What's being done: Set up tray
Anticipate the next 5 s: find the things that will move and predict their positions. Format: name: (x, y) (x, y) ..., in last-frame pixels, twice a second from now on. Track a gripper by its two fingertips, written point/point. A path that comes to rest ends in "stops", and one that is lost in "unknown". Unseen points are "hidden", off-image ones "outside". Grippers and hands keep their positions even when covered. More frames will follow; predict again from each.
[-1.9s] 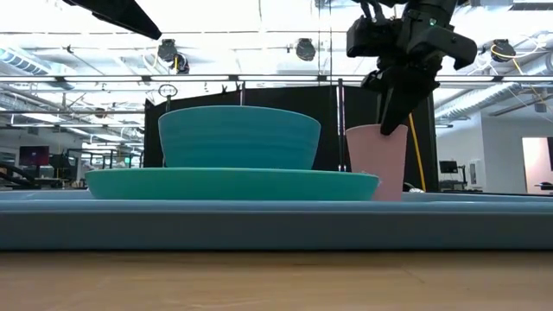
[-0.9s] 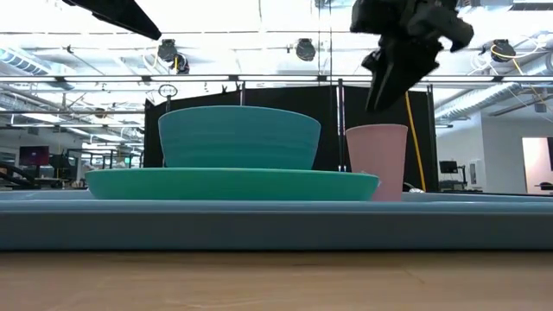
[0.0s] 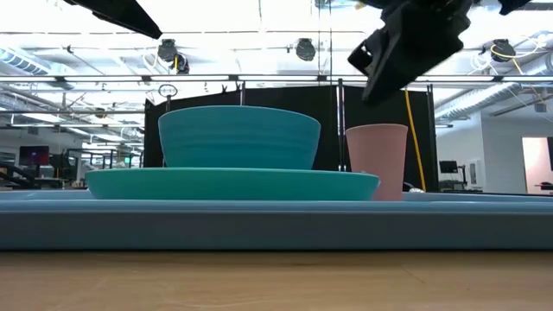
green plate: (232, 185) (232, 185) (232, 185) (238, 185) (248, 185) (261, 185) stops
blue bowl: (239, 145) (239, 145) (239, 145) (244, 145) (253, 145) (265, 144) (265, 144) (258, 144) (251, 144) stops
robot's left gripper: (162, 36)/(159, 32) (163, 35)/(160, 31) (163, 35)/(160, 31) (163, 35)/(160, 31) (163, 35)/(160, 31) (163, 35)/(160, 31) (163, 35)/(160, 31) (163, 49)/(162, 47) (160, 92)/(162, 95) (163, 113)/(163, 118) (150, 157)/(145, 166)
robot's right gripper: (360, 113)/(360, 113) (346, 167)/(346, 167) (352, 179)/(352, 179) (363, 185)/(363, 185) (372, 189)/(372, 189) (377, 192)/(377, 192) (367, 187)/(366, 187) (348, 140)/(340, 146) (346, 128)/(336, 137) (364, 86)/(350, 99) (371, 80)/(356, 93)

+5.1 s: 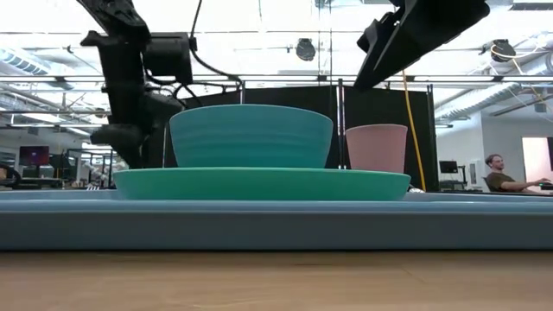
green plate: (261, 185) (261, 185) (261, 185) (251, 185) stops
yellow cloth napkin: hidden hidden hidden hidden hidden hidden hidden (114, 187) (111, 182) (102, 177) (84, 172)
robot's left gripper: (146, 166)/(140, 173) (135, 181)/(126, 188) (135, 191)/(125, 201) (146, 189)/(137, 199) (143, 197)/(139, 201) (137, 198)/(137, 198) (130, 183)/(130, 183) (113, 186)/(113, 186) (108, 176)/(108, 176) (89, 168)/(89, 168) (73, 168)/(72, 168)
robot's right gripper: (371, 80)/(355, 93) (370, 79)/(355, 93) (369, 78)/(354, 91) (371, 91)/(356, 103) (372, 95)/(357, 107) (370, 96)/(356, 108) (368, 95)/(353, 107) stops

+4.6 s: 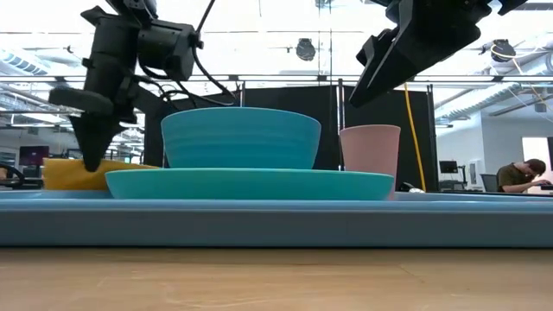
yellow cloth napkin: (100, 176) (82, 172) (72, 167) (73, 169) (66, 186) (66, 186) (66, 186) (70, 187) (75, 189) stops
robot's left gripper: (85, 167)/(85, 168) (72, 168)/(71, 168) (82, 159)/(82, 158) (94, 152)/(95, 147) (103, 153)/(102, 143) (90, 177)/(76, 176) (90, 193)/(74, 194) (95, 208)/(83, 209) (107, 210)/(100, 209) (105, 209)/(102, 204) (101, 209)/(99, 204)

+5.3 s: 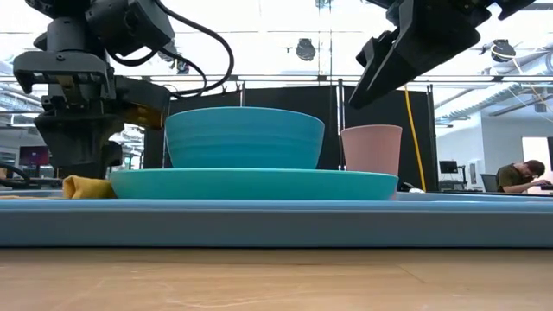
green plate: (254, 185) (254, 185) (254, 185) (254, 185) (257, 185) (261, 185) (268, 185) (274, 186) (277, 186) stops
blue bowl: (245, 146) (245, 146) (245, 146) (245, 146) (247, 146) (252, 146) (257, 146) (262, 146) (265, 146) stops
yellow cloth napkin: (78, 191) (78, 191) (78, 191) (78, 191) (79, 192) (82, 193) (85, 194) (88, 195) stops
robot's left gripper: (95, 209)/(91, 203) (99, 208)/(95, 203) (109, 207)/(107, 202) (113, 206)/(112, 202) (114, 206)/(112, 202) (115, 205)/(113, 201) (119, 203)/(118, 199) (120, 202)/(119, 196) (133, 195)/(132, 189) (135, 196)/(133, 191) (130, 196)/(125, 192)
robot's right gripper: (364, 99)/(350, 110) (366, 100)/(354, 112) (378, 144)/(369, 148) (361, 176)/(361, 176) (372, 187)/(372, 187) (375, 190)/(375, 190) (382, 193)/(382, 193) (385, 194)/(385, 194) (383, 188)/(383, 188) (374, 175)/(374, 175) (364, 116)/(364, 116)

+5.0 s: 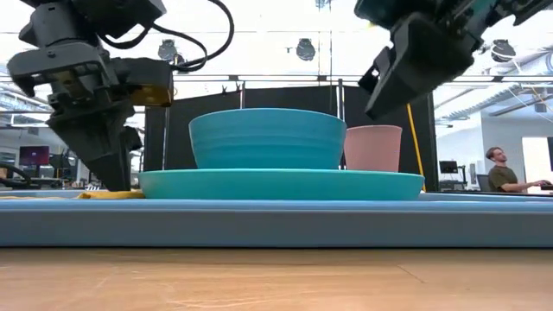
robot's left gripper: (130, 196)/(125, 192) (135, 200)/(130, 197) (131, 187)/(125, 183) (147, 137)/(148, 133) (143, 149)/(150, 149) (126, 163)/(135, 163) (90, 167)/(102, 169) (51, 184)/(77, 189) (59, 195)/(77, 197) (63, 197)/(81, 199) (68, 205)/(80, 206)
robot's right gripper: (364, 116)/(364, 116) (363, 91)/(363, 91) (362, 92)/(362, 92) (349, 56)/(349, 56) outside outside outside outside outside outside outside

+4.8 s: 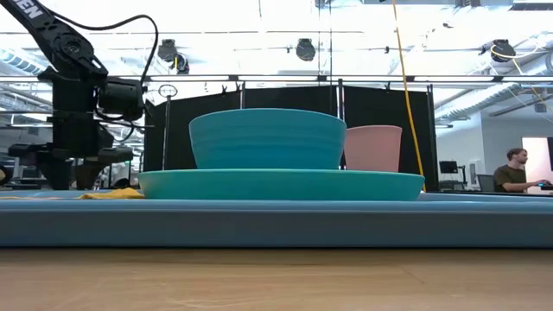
metal fork: (90, 189) (90, 191) (90, 192) (90, 190) (82, 177) (73, 167) (67, 182) (66, 192) (68, 195) (70, 197) (73, 197)
robot's left gripper: (59, 205)/(78, 206) (76, 205)/(78, 205) (77, 204)/(78, 205) (89, 192)/(90, 192) (102, 179)/(103, 179) (109, 165)/(110, 164) (99, 187)/(100, 187) (98, 196)/(99, 195) (103, 196)/(106, 195) (98, 195)/(100, 194) (94, 194)/(96, 193)

